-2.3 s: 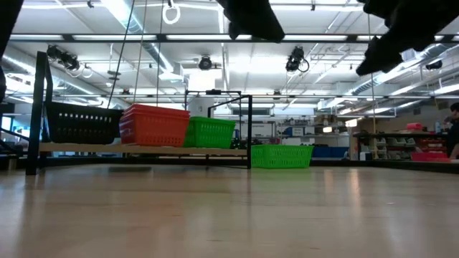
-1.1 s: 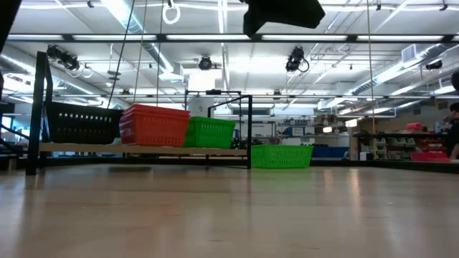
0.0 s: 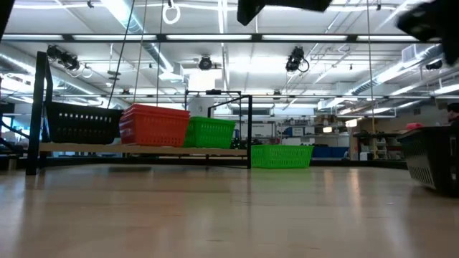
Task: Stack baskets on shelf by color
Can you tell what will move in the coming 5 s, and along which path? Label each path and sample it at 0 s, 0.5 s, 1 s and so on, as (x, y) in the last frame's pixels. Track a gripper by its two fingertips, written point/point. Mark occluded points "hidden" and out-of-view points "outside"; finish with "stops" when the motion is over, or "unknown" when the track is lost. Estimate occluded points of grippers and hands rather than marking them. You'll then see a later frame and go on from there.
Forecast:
black plastic basket: (440, 161) (440, 161) (426, 160) (364, 159) (326, 158) (326, 158) (318, 158) (272, 158) (219, 157) (187, 157) (186, 157)
robot's left gripper: (326, 3)/outside (387, 35)/(398, 23) (374, 44)/(385, 33) (300, 47)/(307, 41) (354, 76)/(369, 62) (355, 108)/(390, 80) (348, 140)/(386, 116) (267, 182)/(302, 177) (188, 172)/(210, 179) (248, 96)/(278, 85) (244, 152)/(277, 145)
robot's right gripper: outside/(434, 67) outside outside (427, 155)/(398, 141) (458, 47)/(434, 56) (442, 42)/(421, 48) (441, 46)/(420, 51) (441, 46)/(420, 51) (441, 45)/(421, 51) (442, 46)/(421, 51) (445, 46)/(424, 51)

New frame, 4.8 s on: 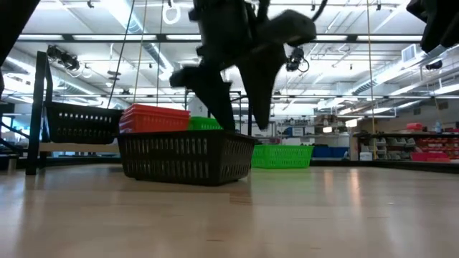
black plastic basket: (187, 157) (187, 157) (196, 138) (187, 48) (173, 19) (124, 25) (99, 44) (96, 66) (92, 87) (87, 104) (84, 113)
robot's left gripper: (231, 132)/(261, 127) (209, 171)/(234, 172) (218, 168)/(219, 168) (193, 38)/(193, 37) outside outside (93, 54)/(93, 54) (100, 69)/(100, 69) (88, 95)/(88, 95) (84, 100)/(85, 100) (104, 74)/(109, 68)
robot's right gripper: (443, 46)/(422, 51) (448, 46)/(425, 52) (444, 46)/(422, 51) (442, 45)/(421, 51) (444, 45)/(422, 51) (448, 44)/(426, 51) (448, 43)/(425, 50) (447, 42)/(424, 49) (446, 41)/(423, 48) (434, 44)/(414, 50) (369, 60)/(362, 62)

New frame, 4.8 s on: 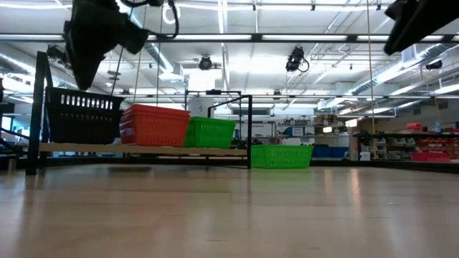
green plastic basket: (281, 156) (281, 156) (281, 156) (283, 155) (285, 154) (318, 156) (323, 137) (326, 146) (328, 157) stops
robot's left gripper: (82, 94)/(85, 92) (104, 80)/(108, 76) (148, 82)/(154, 78) (178, 69)/(185, 62) (177, 69)/(183, 63) (172, 70)/(177, 64) (172, 70)/(177, 64) (194, 53)/(198, 44) (165, 68)/(166, 62) (153, 62)/(152, 54) (145, 58)/(143, 49)
robot's right gripper: (398, 50)/(387, 54) (343, 63)/(337, 64) (301, 85)/(302, 85) (290, 141)/(288, 138) (293, 154)/(290, 152) (314, 154)/(313, 154) (334, 126)/(333, 127) (352, 108)/(333, 112) (318, 95)/(310, 104) (336, 93)/(337, 109) (304, 146)/(307, 150)

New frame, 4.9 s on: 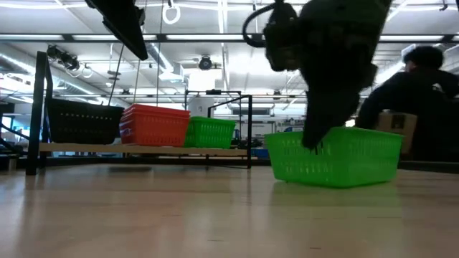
green plastic basket: (334, 157) (319, 157) (274, 108) (229, 59) (215, 71) (207, 93) (207, 103) (207, 108) (208, 115) (209, 122) (211, 129)
robot's left gripper: (147, 59)/(145, 51) (140, 52)/(137, 42) (128, 44)/(126, 30) (129, 39)/(127, 25) (146, 43)/(148, 34) (152, 55)/(157, 49) (147, 59)/(151, 54) stops
robot's right gripper: (312, 147)/(315, 154) (317, 162)/(315, 160) (318, 149)/(317, 149) (249, 64)/(249, 63) (232, 76)/(232, 76) (220, 100)/(220, 100) (221, 109)/(220, 109) (222, 110)/(219, 108) (221, 109)/(217, 107) (223, 111)/(216, 106) (219, 116)/(212, 111)

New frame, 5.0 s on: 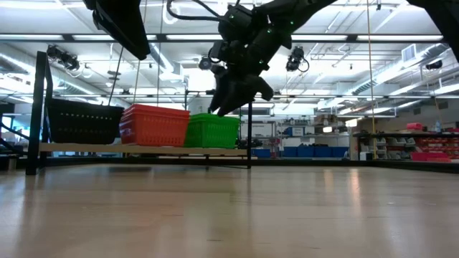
robot's left gripper: (145, 59)/(149, 54) (145, 59)/(149, 54) (145, 59)/(149, 54) (145, 59)/(149, 54) (183, 39)/(186, 35) (248, 31)/(248, 31) (250, 14)/(250, 14) outside (132, 6)/(132, 6) (106, 17)/(106, 17) (115, 38)/(115, 38)
robot's right gripper: (219, 116)/(212, 111) (207, 118)/(201, 111) (197, 108)/(193, 101) (199, 108)/(195, 100) (258, 83)/(254, 84) (304, 39)/(301, 44) (333, 38)/(332, 39) (353, 22)/(352, 23) (360, 44)/(359, 45) (359, 63)/(358, 63) (360, 71)/(359, 71)

